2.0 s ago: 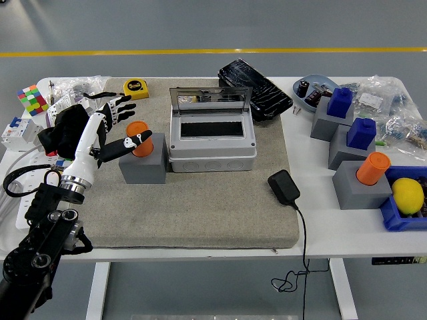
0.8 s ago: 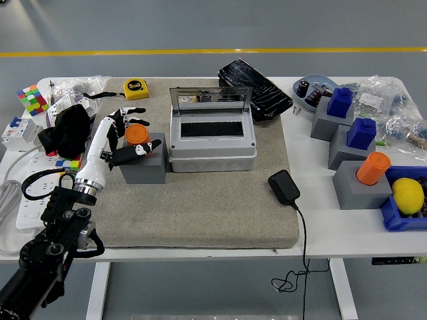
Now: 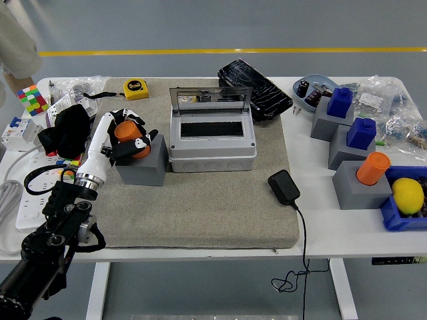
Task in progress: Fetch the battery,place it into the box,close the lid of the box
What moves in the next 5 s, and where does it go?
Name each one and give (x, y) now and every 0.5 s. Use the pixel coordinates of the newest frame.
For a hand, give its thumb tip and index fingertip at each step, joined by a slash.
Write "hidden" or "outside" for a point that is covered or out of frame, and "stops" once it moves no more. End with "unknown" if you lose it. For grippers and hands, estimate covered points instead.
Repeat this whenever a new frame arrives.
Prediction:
orange cylindrical battery: (132, 139) (133, 143) (140, 134) (197, 127) (213, 127) (197, 129) (194, 133) (195, 132) (198, 130) stops
white and black robot hand: (157, 131)/(144, 123) (155, 125)/(144, 130) (164, 116)/(153, 121) (224, 133)/(218, 116) (243, 141)/(240, 111) (227, 146)/(227, 111) (223, 148)/(234, 112) (234, 150)/(248, 112) (240, 143)/(250, 103) (228, 145)/(231, 108) (201, 152)/(200, 118)
human hand on the left: (39, 100)/(35, 111) outside (45, 64)/(43, 75) (54, 57)/(51, 68) (56, 55)/(54, 66) (54, 55)/(52, 66) (55, 55)/(53, 66) (56, 56)/(53, 67) (58, 57)/(56, 67) (59, 56)/(56, 66) (61, 48)/(58, 59)

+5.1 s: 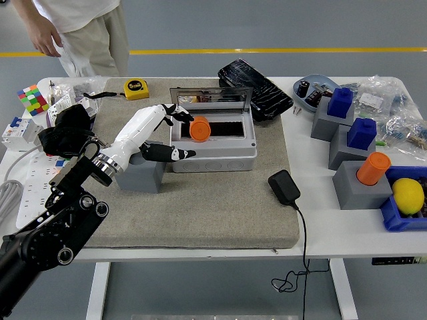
orange cylindrical battery: (200, 129) (204, 129) (227, 131) (227, 135) stops
transparent box lid: (211, 99) (211, 99) (211, 99) (211, 99) (211, 100) (212, 104) (213, 117) (211, 125) stops
white and black robot hand: (195, 153)/(193, 119) (206, 163)/(204, 129) (240, 172)/(242, 136) (242, 144)/(240, 104) (234, 126)/(231, 85) (229, 133)/(229, 95) (244, 156)/(245, 116) (232, 147)/(228, 106) (151, 109)/(137, 75) (103, 103)/(86, 76) (92, 105)/(75, 82)
human hand on the left: (62, 46)/(59, 57) (53, 61)/(52, 69) (80, 31)/(79, 41) (106, 28)/(104, 35) (101, 33)/(100, 38) (93, 38)/(92, 43) (91, 35)/(89, 41) (88, 27)/(86, 32) outside outside outside
human hand on the right: outside (174, 11)/(182, 22) (192, 75)/(203, 88) (193, 90)/(202, 104) (192, 92)/(201, 105) (191, 93)/(201, 105) (192, 95)/(201, 105) (159, 83)/(172, 93) outside outside outside

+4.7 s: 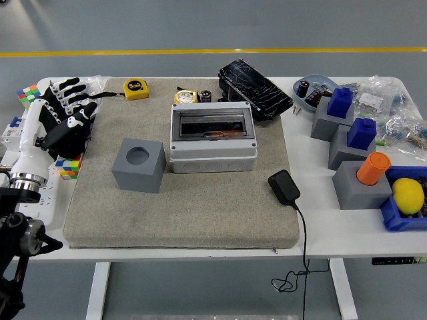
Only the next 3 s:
white and black robot hand: (96, 105)/(79, 80) (89, 105)/(73, 83) (87, 101)/(70, 79) (88, 101)/(72, 78) (89, 103)/(73, 80) (87, 105)/(71, 83) (82, 106)/(67, 85)

